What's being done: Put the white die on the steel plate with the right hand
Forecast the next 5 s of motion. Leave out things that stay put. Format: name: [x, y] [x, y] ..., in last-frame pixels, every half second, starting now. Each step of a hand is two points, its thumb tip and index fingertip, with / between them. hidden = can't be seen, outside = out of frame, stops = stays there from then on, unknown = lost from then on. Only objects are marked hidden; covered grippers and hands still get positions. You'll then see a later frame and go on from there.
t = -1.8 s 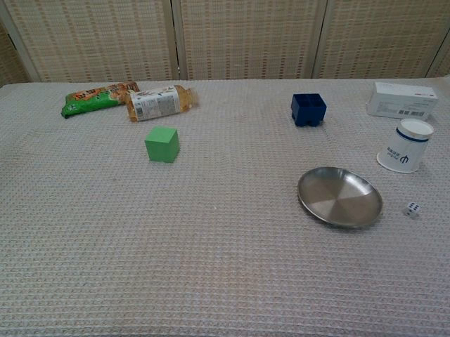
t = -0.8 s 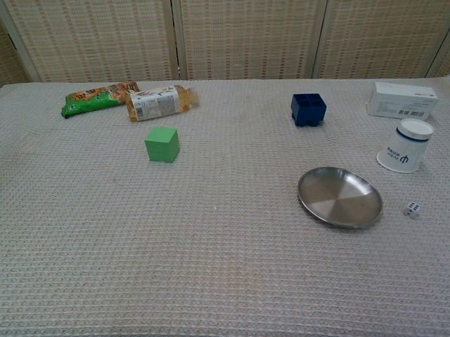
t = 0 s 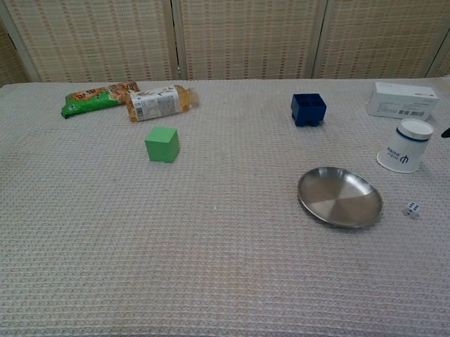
white die: [412, 209] [412, 209] [412, 209] [412, 209] [412, 209] [412, 209] [412, 209] [406, 202] [373, 182] [357, 184] [349, 190]
right robot hand: [449, 165]/[442, 136] [449, 200]/[437, 182] [449, 213]/[445, 201] [446, 215]/[445, 206] [434, 214]/[427, 203] [424, 216]/[411, 204] [418, 214]/[409, 203] [410, 207]/[404, 195] [376, 185]/[371, 176] [359, 188]/[356, 178] [356, 195]/[345, 181]

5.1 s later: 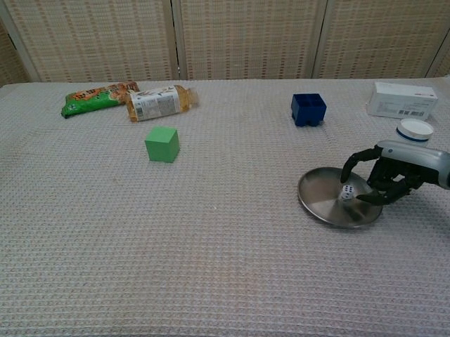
white paper cup: [406, 146] [406, 146] [406, 146] [406, 146] [406, 146] [405, 146] [392, 136] [366, 150] [352, 170] [348, 178] [347, 191]
right robot hand: [356, 197]/[342, 182] [371, 185]/[349, 157] [427, 133]/[408, 106] [429, 135]/[406, 95] [419, 148]/[395, 107] [411, 151]/[394, 122] [395, 139]/[385, 113] [371, 151]/[360, 126] [359, 171]/[345, 146] [350, 186]/[336, 160] [345, 206]/[328, 180]

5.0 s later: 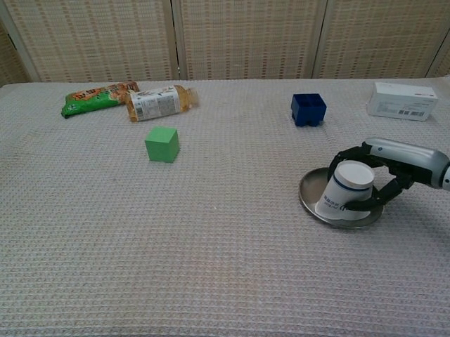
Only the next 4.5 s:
white paper cup: [347, 191] [348, 184] [351, 174] [349, 180] [351, 177] [352, 173] [385, 144] [425, 136] [433, 157] [423, 164]
right robot hand: [345, 206]/[328, 180] [344, 200]/[330, 174] [346, 191]/[334, 166] [344, 197]/[331, 171] [345, 192]/[334, 167] [345, 189]/[334, 164] [375, 162]/[365, 136] [415, 154]/[405, 128] [430, 172]/[415, 141] [427, 179]/[403, 123]

